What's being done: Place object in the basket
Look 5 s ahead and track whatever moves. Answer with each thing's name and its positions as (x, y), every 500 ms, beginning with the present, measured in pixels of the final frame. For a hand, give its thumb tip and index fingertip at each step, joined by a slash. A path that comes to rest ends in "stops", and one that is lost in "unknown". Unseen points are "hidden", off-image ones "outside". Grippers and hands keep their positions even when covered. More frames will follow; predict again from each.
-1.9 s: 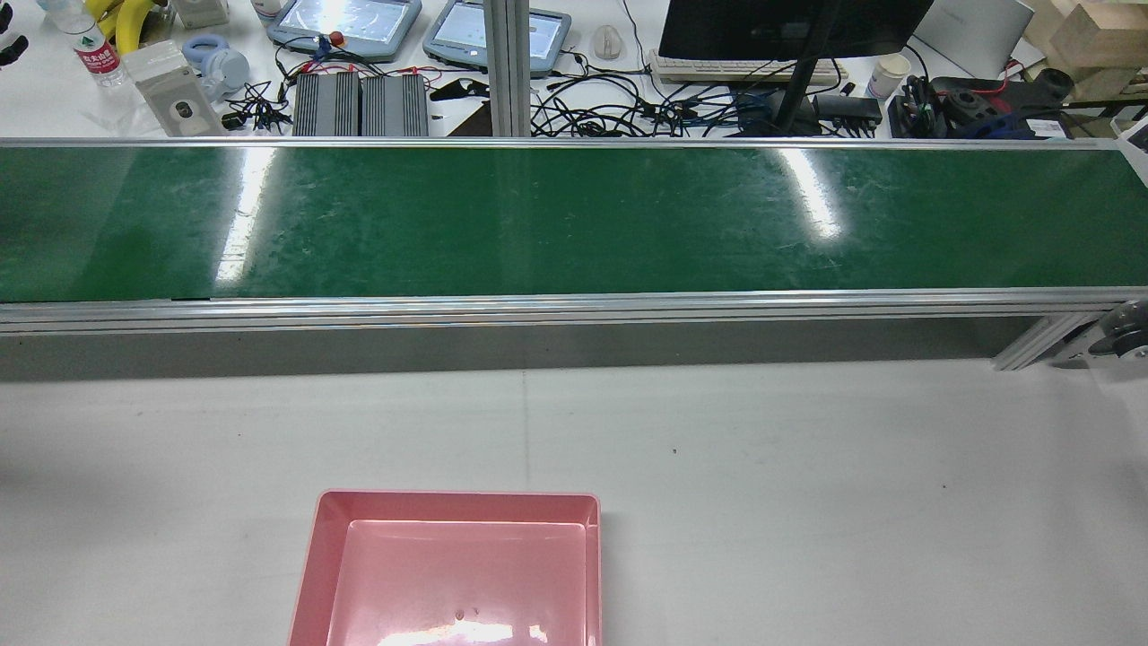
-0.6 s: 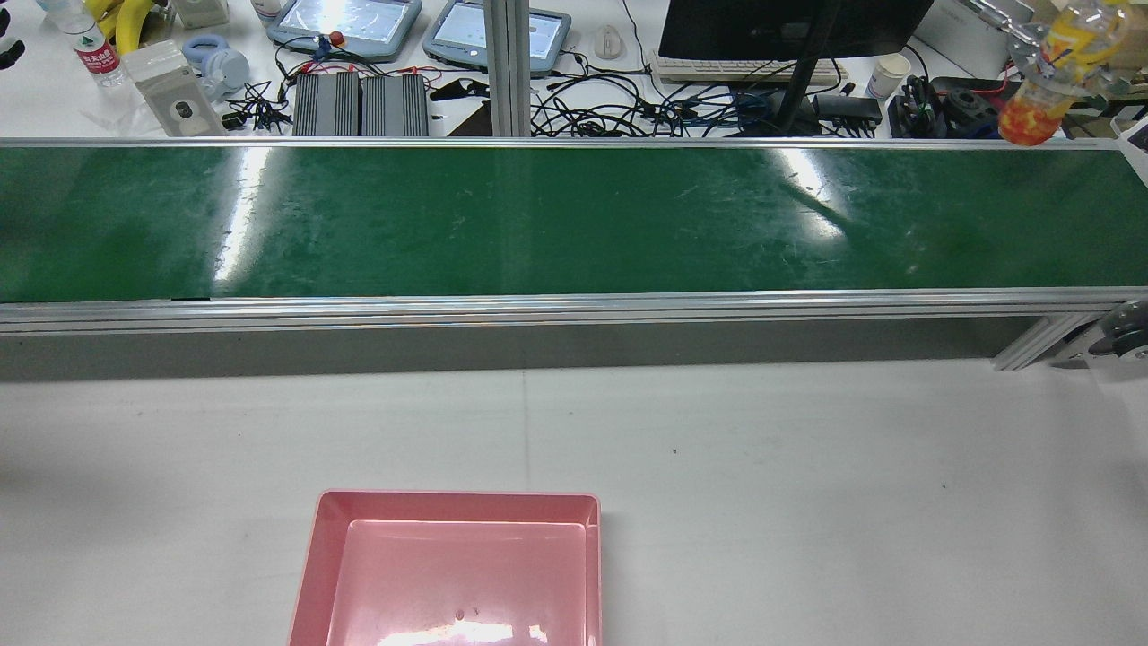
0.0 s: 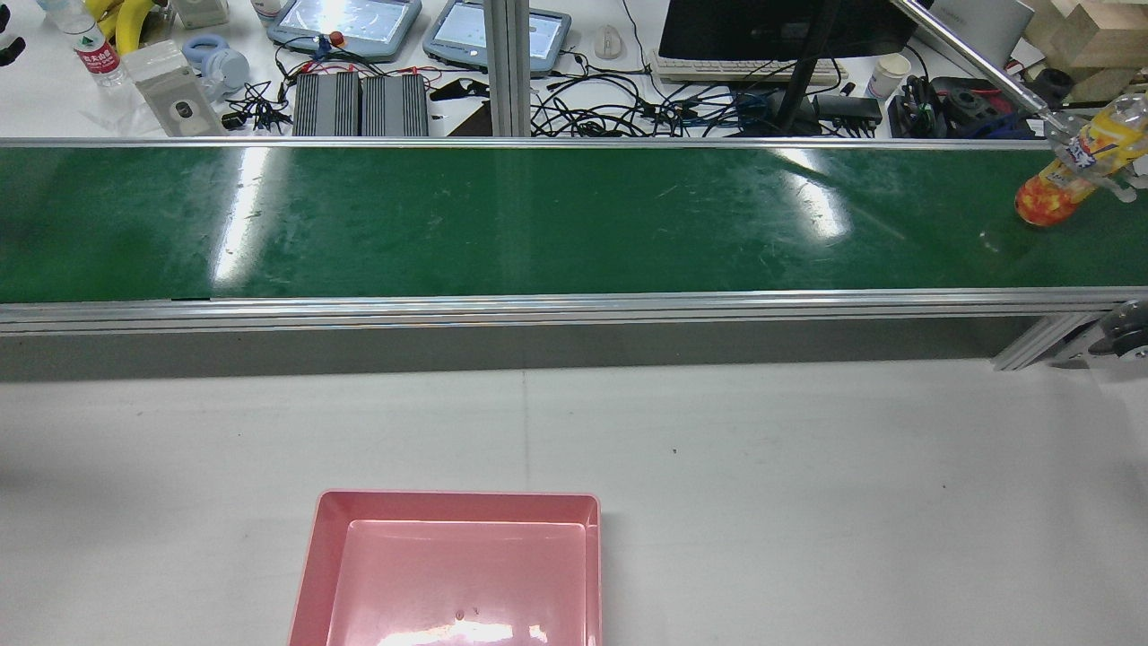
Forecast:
orange drink bottle with yellow cap: (1089, 156) (1070, 152) (1052, 148) (1034, 145) (1017, 145) (999, 145) (980, 145) (963, 144) (946, 144) (926, 144) (908, 144)
left robot hand: (0, 113)/(7, 9) (8, 141)/(37, 22) (17, 170)/(67, 36) (20, 185)/(78, 40) (17, 185)/(69, 34) stops

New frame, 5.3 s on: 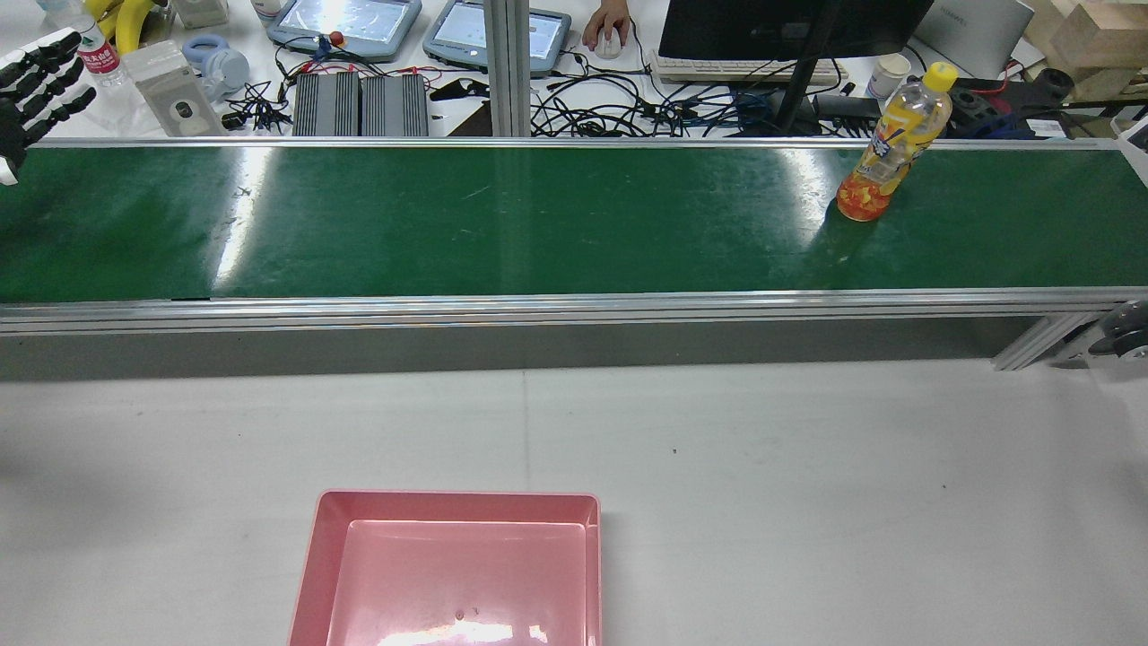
orange drink bottle with yellow cap: (897, 144) (877, 144) (860, 142) (843, 142) (825, 142) (807, 142) (789, 142) (770, 142) (753, 142) (736, 142) (718, 142)

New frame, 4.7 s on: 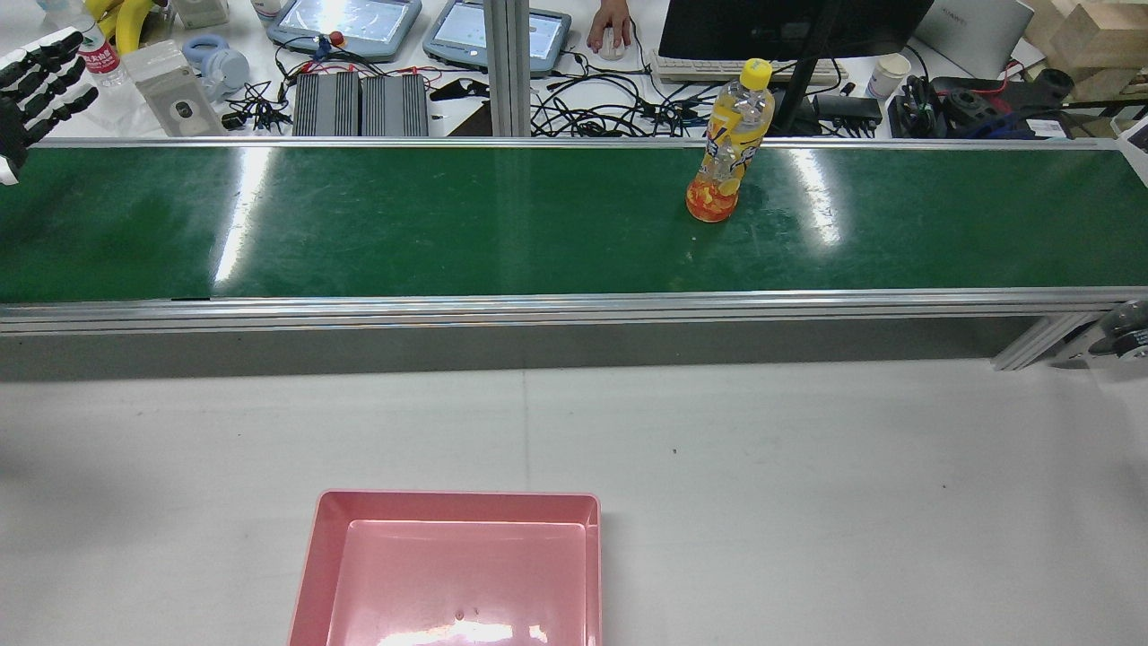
orange drink bottle with yellow cap: (730, 142) (712, 142) (691, 142) (672, 140) (653, 140) (635, 140) (616, 140) (597, 140) (577, 140) (559, 140) (539, 140)

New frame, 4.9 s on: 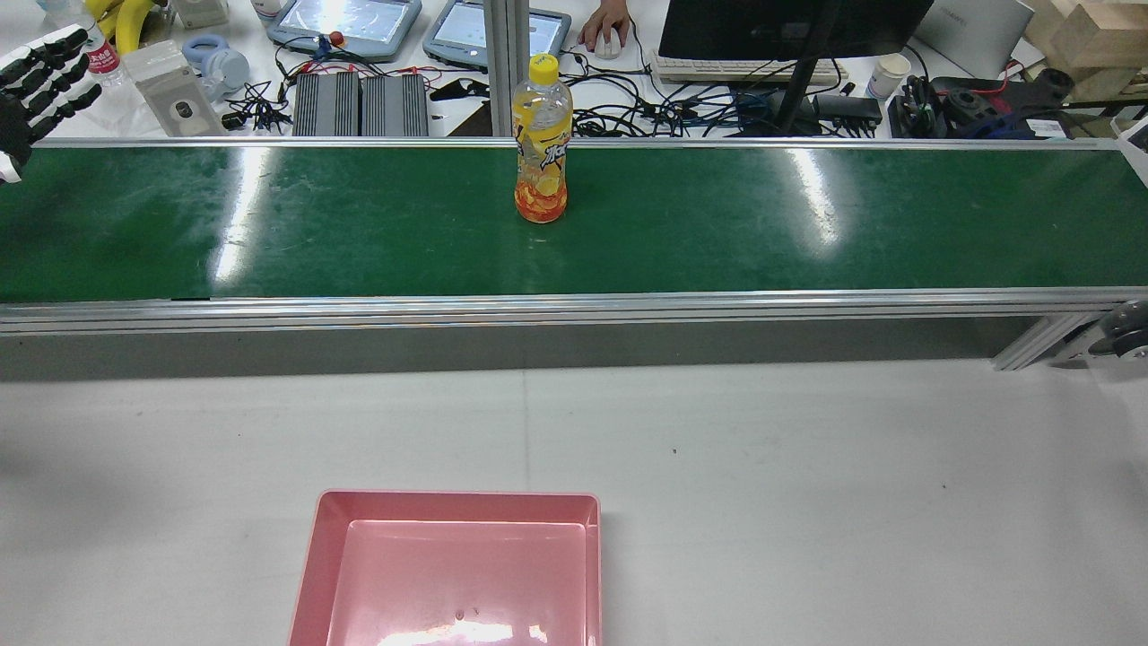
orange drink bottle with yellow cap: (542, 140) (522, 139) (501, 138) (481, 138) (461, 138) (441, 138) (421, 138) (401, 138) (381, 138) (363, 138) (358, 137)
left robot hand: (18, 179)/(83, 27) (24, 177)/(88, 23) (54, 172)/(117, 19) (110, 163)/(171, 13) (164, 158)/(221, 12) (209, 167)/(261, 26) (255, 177)/(300, 40) (294, 178)/(338, 44) (333, 178)/(376, 47) (368, 177)/(412, 53) (393, 173)/(397, 100)

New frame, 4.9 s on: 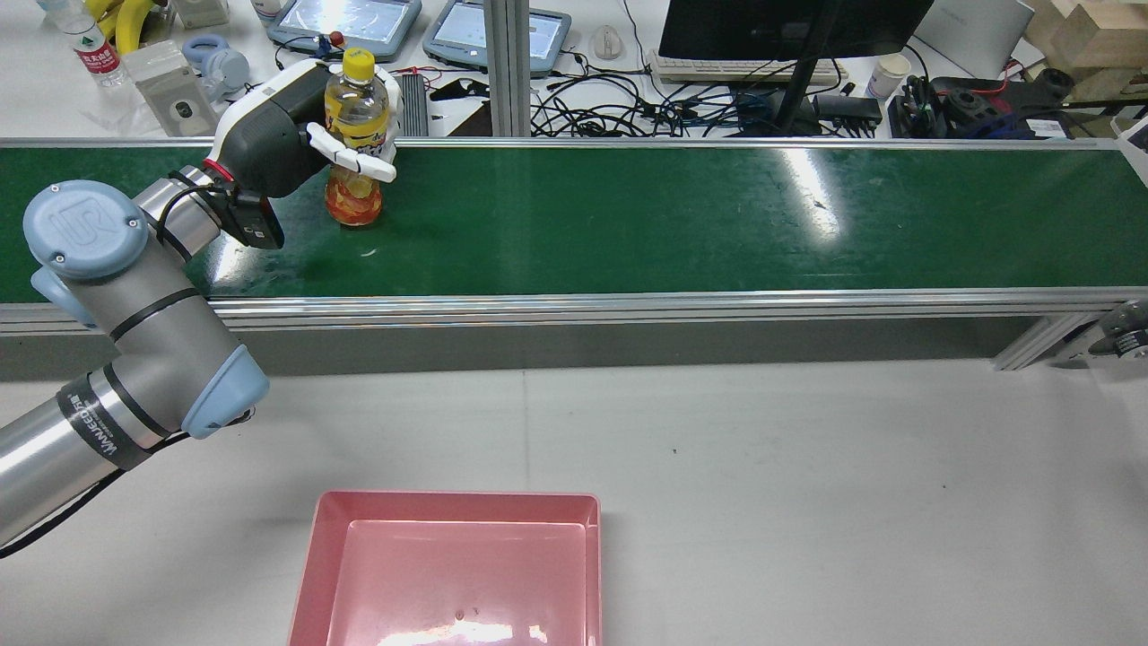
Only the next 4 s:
orange drink bottle with yellow cap: (357, 138) (370, 133) (429, 199) (476, 293) (458, 375) (413, 440) (389, 496) (449, 564) (509, 581)
left robot hand: (393, 176)/(396, 93) (393, 155)/(403, 149) (445, 226)/(460, 235) (484, 334)/(513, 335) (469, 439)/(516, 372) (421, 531)/(508, 379) (334, 575)/(512, 372) (313, 602)/(509, 369) (319, 608)/(513, 364)

